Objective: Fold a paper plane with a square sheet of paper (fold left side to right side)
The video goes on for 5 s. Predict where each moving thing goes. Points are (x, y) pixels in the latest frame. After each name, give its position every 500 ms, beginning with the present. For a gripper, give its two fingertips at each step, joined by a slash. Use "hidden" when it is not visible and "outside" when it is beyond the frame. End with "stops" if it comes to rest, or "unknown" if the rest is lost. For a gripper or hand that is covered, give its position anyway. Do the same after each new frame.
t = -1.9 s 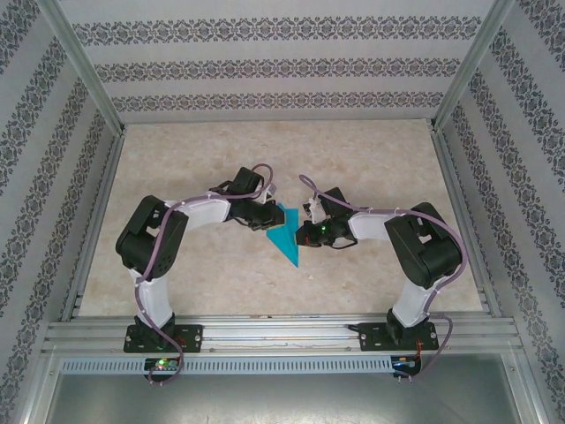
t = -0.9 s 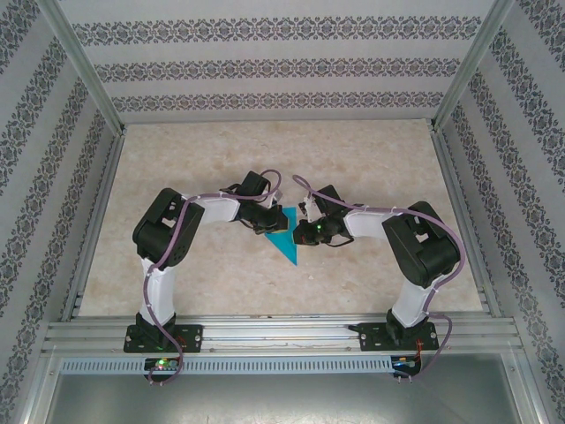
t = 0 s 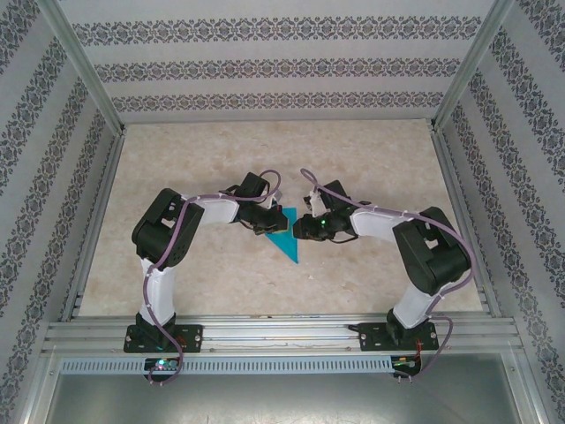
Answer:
robot's left gripper: (287, 230)/(287, 230) (287, 230)/(287, 230) (287, 230)/(287, 230) (287, 230)/(287, 230) (287, 230)/(287, 230) (287, 230)/(287, 230) (287, 230)/(287, 230) (287, 230)/(287, 230) (287, 230)/(287, 230) (285, 228)/(286, 227) (277, 215)/(277, 214)
robot's right gripper: (294, 234)/(300, 235) (292, 241)/(292, 241) (288, 256)/(288, 256) (291, 260)/(291, 260) (292, 261)/(292, 261) (292, 263)/(292, 263) (296, 264)/(296, 264) (290, 247)/(290, 247) stops

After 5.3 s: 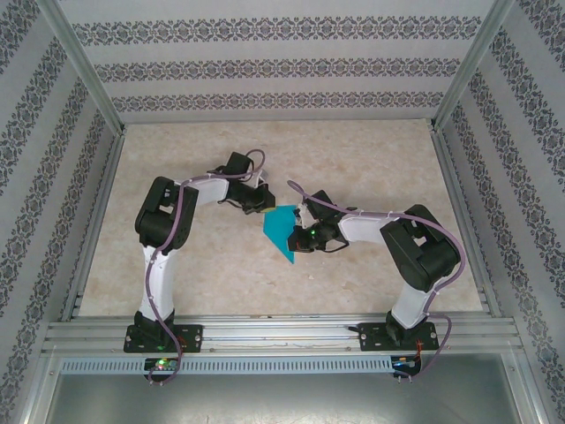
robot's left gripper: (274, 208)/(275, 207) (259, 201)/(260, 201) (287, 222)/(288, 222) (285, 225)/(285, 225) (286, 225)/(286, 225) (286, 225)/(286, 225) (285, 225)/(286, 225) (285, 225)/(286, 225) (286, 225)/(286, 225) (286, 225)/(286, 225) (280, 201)/(287, 199)
robot's right gripper: (290, 250)/(290, 250) (290, 250)/(291, 250) (293, 250)/(293, 250) (291, 250)/(292, 250) (285, 244)/(285, 244) (286, 246)/(286, 246) (288, 251)/(288, 251) (292, 257)/(292, 257) (295, 262)/(295, 262) (301, 273)/(302, 273) (304, 247)/(315, 249)

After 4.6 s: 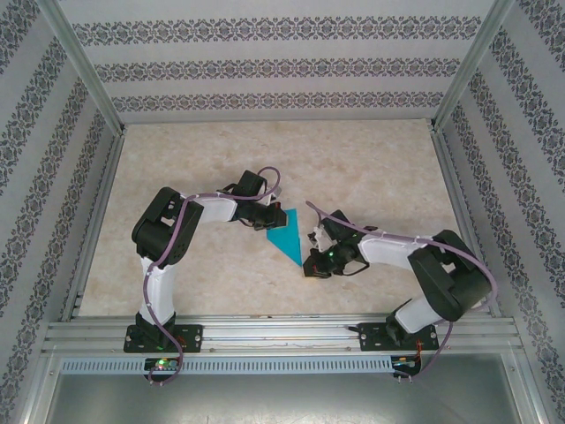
blue folded paper: (285, 231) (284, 230) (284, 230) (284, 227) (282, 208) (276, 185) (269, 186) (275, 185) (275, 184) (280, 185) (281, 185)
robot's left gripper: (286, 224)/(287, 224) (273, 194)/(280, 192) (253, 210)/(261, 208) (251, 204)/(258, 202) (252, 187)/(257, 187) (262, 180)/(265, 183) (269, 181)/(272, 183) (270, 180)/(270, 180) (270, 177)/(270, 177) (275, 179)/(275, 179) (277, 179)/(277, 179)
robot's right gripper: (304, 275)/(304, 275) (301, 243)/(312, 244) (290, 234)/(298, 235) (292, 232)/(292, 232) (294, 207)/(294, 206) (289, 192)/(289, 192) (283, 196)/(283, 196) (283, 195)/(283, 194) (301, 199)/(311, 192) (287, 211)/(294, 208) (288, 200)/(291, 198)

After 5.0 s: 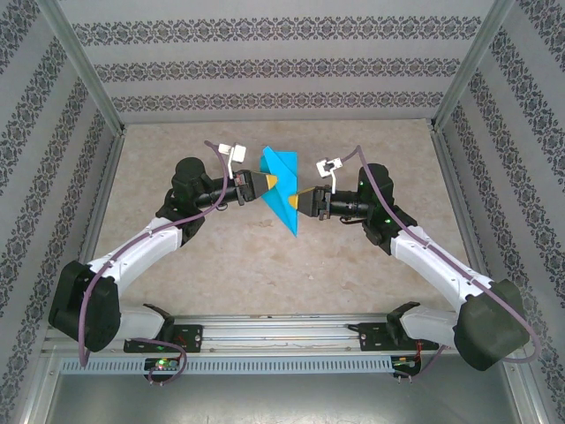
blue folded paper: (281, 185) (285, 186) (305, 187) (307, 203) (309, 213) (311, 217) stops
robot's left gripper: (277, 179)/(277, 179) (262, 176)/(269, 180) (217, 180)/(236, 185) (210, 182)/(231, 189) (204, 183)/(226, 190) (205, 183)/(228, 190) (212, 186)/(234, 193) (239, 197)/(255, 199) (277, 205)/(289, 201) (295, 206)/(306, 202) (301, 206)/(305, 204)
robot's right gripper: (289, 200)/(291, 198) (295, 199)/(295, 199) (309, 198)/(309, 198) (311, 209)/(311, 209) (307, 227)/(308, 226) (303, 231)/(312, 224) (289, 228)/(313, 216) (315, 216)/(342, 215) (335, 209)/(356, 219) (341, 207)/(361, 218) (346, 208)/(365, 219)

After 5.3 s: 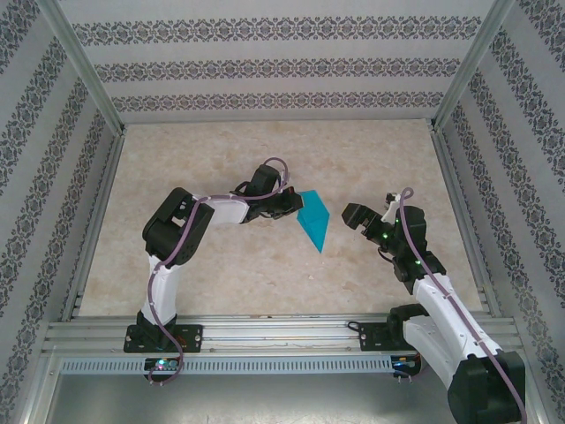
blue folded paper: (313, 217) (298, 221) (288, 229) (287, 230) (288, 234) (287, 237) stops
robot's left gripper: (303, 206)/(303, 205) (289, 208)/(289, 208) (279, 217)/(279, 217) (279, 217)/(279, 217) (277, 221)/(278, 221) (277, 224)/(277, 224) (276, 228)/(277, 228) (261, 226)/(270, 226) (278, 237)/(290, 246) (285, 245)/(297, 257) (284, 248)/(294, 260)
robot's right gripper: (345, 208)/(365, 219) (336, 213)/(355, 222) (307, 221)/(318, 228) (295, 224)/(301, 229) (295, 220)/(299, 223) (294, 217)/(296, 219) (294, 215)/(295, 216) (297, 217)/(297, 217) (303, 216)/(303, 217) stops

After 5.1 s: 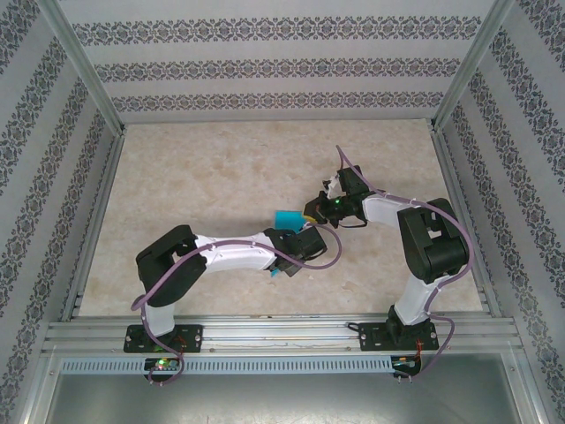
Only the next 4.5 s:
blue folded paper: (286, 238) (288, 241) (291, 242) (297, 236) (301, 230) (302, 227) stops
robot's left gripper: (284, 248)/(293, 259) (284, 250)/(287, 253) (284, 258)/(284, 258) (291, 250)/(291, 250) (301, 243)/(301, 243) (303, 240)/(303, 240) (302, 238)/(302, 237) stops
robot's right gripper: (302, 216)/(302, 216) (303, 216)/(303, 216) (322, 199)/(329, 206) (337, 219)/(346, 227) (327, 224)/(335, 230) (314, 222)/(322, 228) (306, 218)/(313, 224) (302, 215)/(309, 220) stops

